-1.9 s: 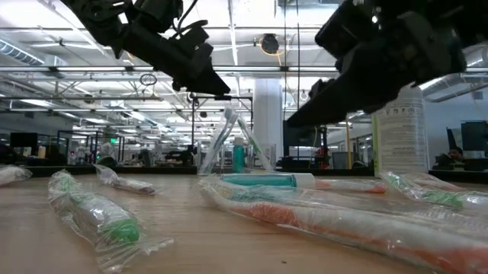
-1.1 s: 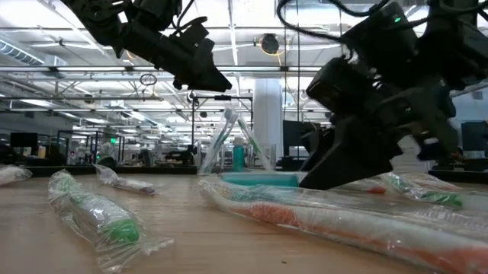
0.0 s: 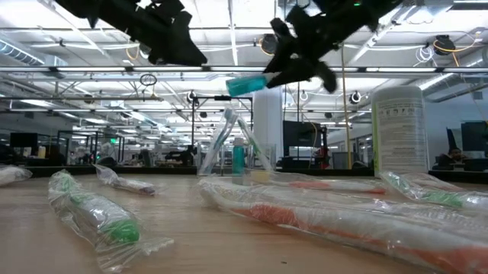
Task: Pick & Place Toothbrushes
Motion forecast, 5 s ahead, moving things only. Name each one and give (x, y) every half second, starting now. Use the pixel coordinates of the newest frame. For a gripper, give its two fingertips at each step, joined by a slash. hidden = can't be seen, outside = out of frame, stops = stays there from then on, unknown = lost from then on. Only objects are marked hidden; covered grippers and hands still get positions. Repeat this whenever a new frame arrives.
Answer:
small teal mouthwash bottle: (252, 84) (250, 102) (248, 120) (247, 129) (243, 145) (240, 155) (240, 155) (240, 155) (240, 154) (239, 151) (245, 147)
small teal mouthwash bottle: (238, 156) (238, 156) (238, 156) (238, 157) (237, 158) (236, 158) (236, 158) (236, 158) (234, 156) (230, 150) (229, 146)
wrapped blue toothbrush: (218, 142) (220, 143) (221, 144) (223, 143) (223, 143) (223, 143) (223, 143) (223, 143) (223, 142) (221, 135) (222, 125)
wrapped green toothbrush: (252, 142) (253, 142) (254, 142) (255, 142) (255, 142) (255, 142) (255, 142) (255, 142) (255, 141) (255, 134) (255, 128)
robot's left gripper: (201, 64)/(206, 61) (195, 85)/(201, 81) (194, 87)/(200, 83) (193, 87)/(200, 83) (193, 87)/(200, 83) (195, 88)/(200, 84) (225, 97)/(228, 97) (223, 138)/(223, 142) (216, 148)/(215, 151) (218, 145)/(218, 145) (213, 133)/(213, 133)
robot's right gripper: (267, 85)/(263, 79) (257, 121)/(252, 115) (253, 113)/(248, 107) (266, 125)/(260, 120) (262, 128)/(254, 118) (261, 127)/(258, 116) (298, 125)/(297, 120) (312, 120)/(312, 117) (312, 120)/(312, 117) (312, 120)/(311, 117) (307, 113)/(306, 110)

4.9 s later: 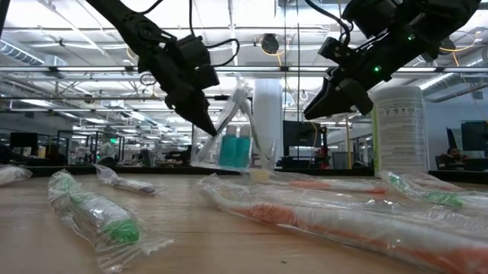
small teal mouthwash bottle: (228, 146) (234, 146) (234, 150) stops
clear plastic organizer: (233, 151) (239, 153) (240, 156) stops
wrapped blue toothbrush: (221, 125) (224, 125) (223, 131) (220, 135) stops
wrapped orange toothbrush: (429, 183) (429, 183) (429, 183) (429, 183) (429, 183) (429, 183) (429, 183) (428, 183) (414, 170) (349, 105) (289, 80)
robot's left gripper: (214, 133)/(214, 133) (217, 131)/(217, 131) (217, 134)/(217, 133) (214, 131)/(214, 130) (195, 89)/(194, 88) (184, 90)/(182, 89) (182, 103)/(179, 102) (185, 103)/(181, 101) (187, 100)/(183, 98) (190, 96)/(185, 94) (196, 91)/(192, 89)
robot's right gripper: (307, 113)/(306, 110) (306, 113)/(306, 110) (306, 113)/(306, 110) (306, 112)/(306, 110) (289, 84)/(289, 86) (310, 120)/(317, 121) (370, 149)/(381, 152) (388, 173)/(402, 175) (384, 178)/(389, 179) (313, 77)/(314, 78) (266, 47)/(266, 47)

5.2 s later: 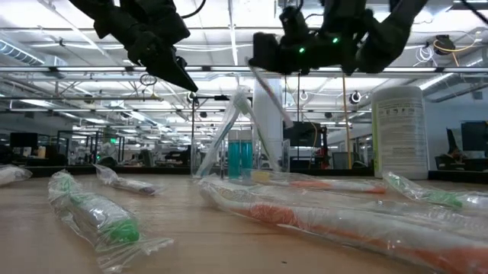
wrapped orange toothbrush: (269, 94) (261, 123) (264, 129) (266, 134) (266, 135) (266, 135) (266, 135) (264, 135) (266, 135) stops
robot's left gripper: (196, 91)/(192, 89) (190, 97)/(185, 95) (184, 99)/(179, 95) (183, 94)/(178, 90) (200, 78)/(195, 74) (210, 68)/(207, 64) (211, 68)/(207, 64) (209, 70)/(205, 66) (207, 73)/(203, 69) stops
robot's right gripper: (253, 65)/(254, 65) (247, 92)/(248, 92) (263, 105)/(265, 105) (269, 102)/(275, 104) (259, 77)/(265, 81) (245, 105)/(253, 103) (249, 111)/(251, 111) (252, 104)/(253, 104) (264, 100)/(264, 100) (267, 110)/(269, 110) (268, 89)/(276, 92)

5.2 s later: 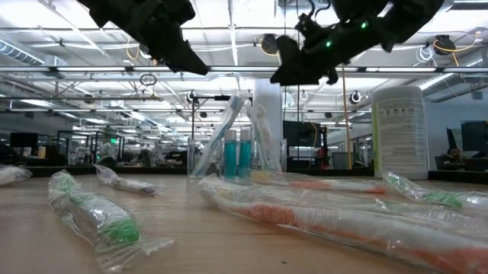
wrapped red toothbrush: (6, 176) (6, 176) (6, 176) (6, 176) (6, 176) (3, 178) (9, 180) (29, 180) (104, 132) (189, 65) (210, 65)
robot's left gripper: (206, 73)/(202, 68) (170, 89)/(168, 79) (77, 120)/(83, 116) outside outside outside outside/(1, 187) (25, 182)/(27, 182) (126, 112)/(126, 112) (195, 48)/(195, 48) (216, 28)/(216, 28)
robot's right gripper: (274, 79)/(282, 82) (286, 67)/(292, 68) (287, 69)/(292, 68) (283, 61)/(289, 60) (282, 57)/(288, 57) (282, 57)/(287, 57) (282, 56)/(287, 56) (281, 55)/(287, 55) (281, 53)/(286, 53) (280, 50)/(286, 50) (281, 54)/(287, 54)

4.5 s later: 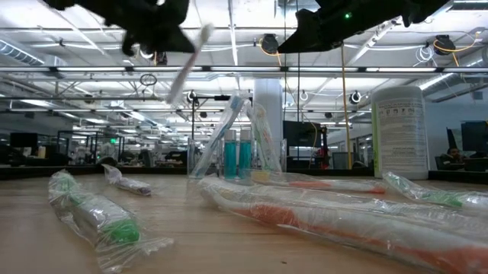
wrapped red toothbrush: (189, 65) (210, 65) (213, 91) (207, 132) (207, 133) (206, 138) stops
wrapped blue toothbrush: hidden hidden hidden hidden hidden hidden hidden hidden hidden (461, 176) (409, 151)
robot's left gripper: (195, 48)/(195, 48) (216, 28)/(216, 28) (217, 76)/(217, 76) (210, 118)/(211, 117) (209, 121)/(212, 120) (203, 111)/(210, 108) (200, 96)/(207, 94) (198, 99)/(205, 97) stops
robot's right gripper: (280, 50)/(286, 50) (281, 54)/(287, 54) (282, 56)/(287, 56) (282, 57)/(288, 58) (286, 68)/(292, 68) (296, 82)/(297, 87) (404, 127)/(408, 133) outside outside outside (376, 113)/(376, 113)

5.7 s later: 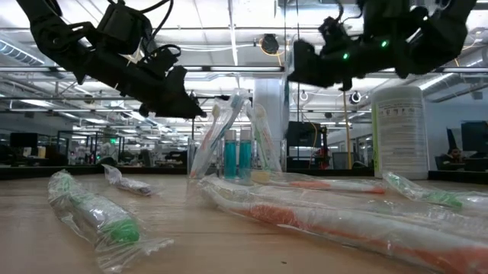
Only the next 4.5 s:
wrapped blue toothbrush: (286, 93) (280, 113) (278, 126) stops
wrapped purple toothbrush: (127, 183) (127, 183) (127, 183) (127, 183) (127, 183) (127, 183) (127, 182) (126, 181) (124, 178) (122, 174)
robot's left gripper: (196, 115)/(203, 112) (195, 117)/(202, 113) (198, 112)/(204, 107) (210, 79)/(206, 69) (199, 102)/(202, 90) (129, 147)/(142, 130) (100, 172)/(118, 163) (111, 182)/(128, 175) (128, 175)/(134, 173) (171, 138)/(172, 138)
robot's right gripper: (290, 78)/(290, 78) (283, 74)/(283, 74) (285, 110)/(285, 110) (278, 111)/(278, 111) (279, 112)/(281, 113) stops

